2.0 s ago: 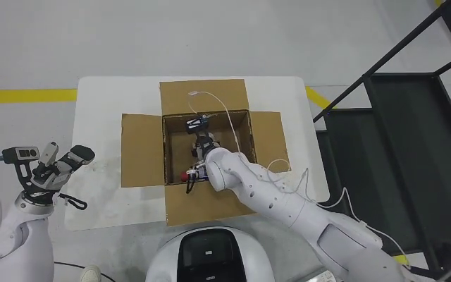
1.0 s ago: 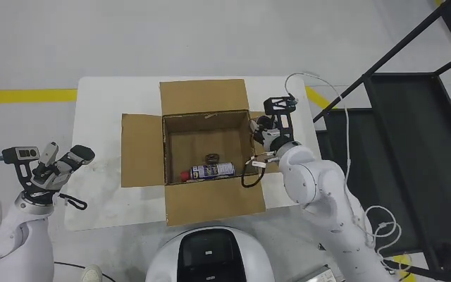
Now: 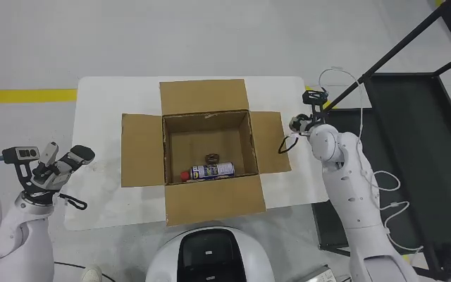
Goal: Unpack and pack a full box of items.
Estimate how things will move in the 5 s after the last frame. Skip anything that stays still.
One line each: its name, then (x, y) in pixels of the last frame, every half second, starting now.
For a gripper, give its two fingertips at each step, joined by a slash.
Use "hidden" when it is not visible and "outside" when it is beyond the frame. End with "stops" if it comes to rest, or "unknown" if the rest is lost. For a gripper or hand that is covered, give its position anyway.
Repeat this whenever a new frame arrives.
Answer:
dark metal cylinder: (297, 123) (296, 131) (294, 135) stops
robot's right gripper: (292, 118)/(302, 119) (288, 127)/(298, 129) (289, 129)/(298, 132) (283, 120)/(311, 131) (261, 109)/(300, 109) (207, 144)/(244, 122) stops

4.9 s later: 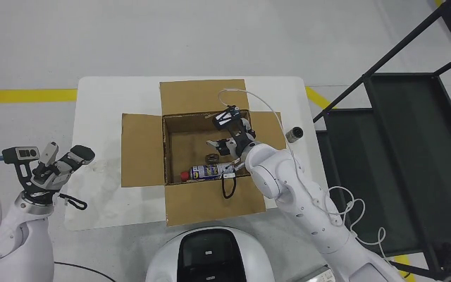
round metal flange with holes: (212, 159) (212, 159) (212, 159) (212, 159) (212, 159) (212, 159) (211, 159) (210, 158) (204, 152) (210, 147) (210, 147)
robot's right gripper: (206, 145)/(242, 123) (203, 149)/(238, 126) (192, 157)/(224, 141) (193, 160)/(225, 147) (191, 164)/(222, 151) (191, 163)/(222, 151) (195, 161)/(218, 154) (201, 156)/(212, 152) (194, 152)/(206, 147) (201, 150)/(213, 144) (201, 150)/(213, 144)

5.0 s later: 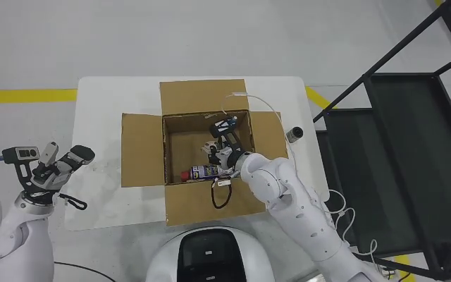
round metal flange with holes: (210, 147) (210, 147) (226, 154) (269, 157) (287, 153) (298, 158) stops
robot's right gripper: (201, 150)/(213, 144) (201, 150)/(213, 144) (216, 158)/(227, 151) (267, 158)/(276, 154) (270, 156)/(279, 152) (298, 158)/(308, 156) (291, 156)/(302, 154) (291, 150)/(301, 149) (289, 150)/(300, 149) (286, 154)/(315, 153) (298, 146)/(328, 145)

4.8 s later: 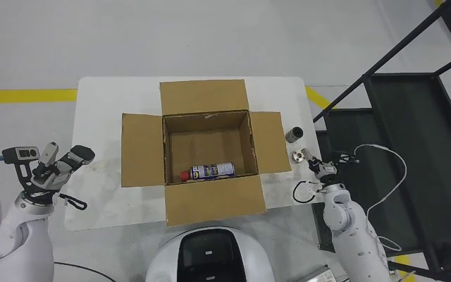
blue spray can with red cap: (208, 171) (208, 171) (208, 171) (208, 171) (208, 171) (208, 171) (208, 171) (208, 171) (208, 170) (209, 164) (207, 150)
robot's right gripper: (300, 149)/(330, 152) (256, 159)/(288, 138) (232, 173)/(260, 140) (231, 172)/(259, 139) (211, 177)/(218, 132) (210, 175)/(213, 133) (214, 176)/(215, 137) (214, 180)/(213, 144) (213, 183)/(212, 149) (212, 179)/(213, 151) (208, 161)/(210, 145)

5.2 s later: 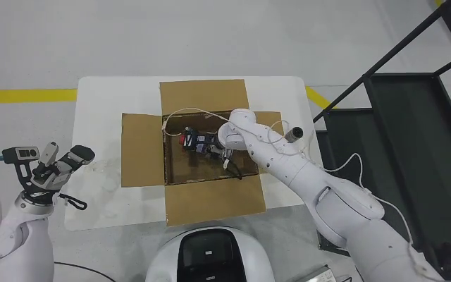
blue spray can with red cap: (206, 145) (204, 141) (234, 139) (283, 142) (283, 145) (308, 156) (325, 163) (324, 167) (319, 169) (314, 168) (313, 173)
robot's right gripper: (207, 158)/(209, 142) (202, 157)/(205, 138) (228, 152)/(236, 131) (265, 151)/(280, 136) (265, 151)/(280, 136) (294, 165)/(308, 152) (309, 166)/(323, 156) (305, 167)/(319, 160) (305, 169)/(319, 165) (300, 167)/(315, 163) (294, 172)/(321, 165)

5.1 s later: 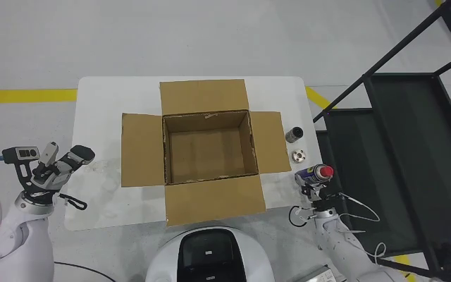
blue spray can with red cap: (314, 175) (314, 175) (314, 175) (314, 175) (315, 173) (317, 171) (299, 157) (283, 145) (261, 142) (229, 140) (211, 139)
robot's right gripper: (294, 175)/(324, 166) (307, 190)/(341, 179) (300, 186)/(328, 175) (300, 178)/(328, 169) (301, 172)/(318, 166) (310, 172)/(325, 165) (284, 163)/(301, 148) (262, 149)/(277, 133) (262, 149)/(277, 133) (222, 145)/(230, 125) (209, 150)/(210, 132)

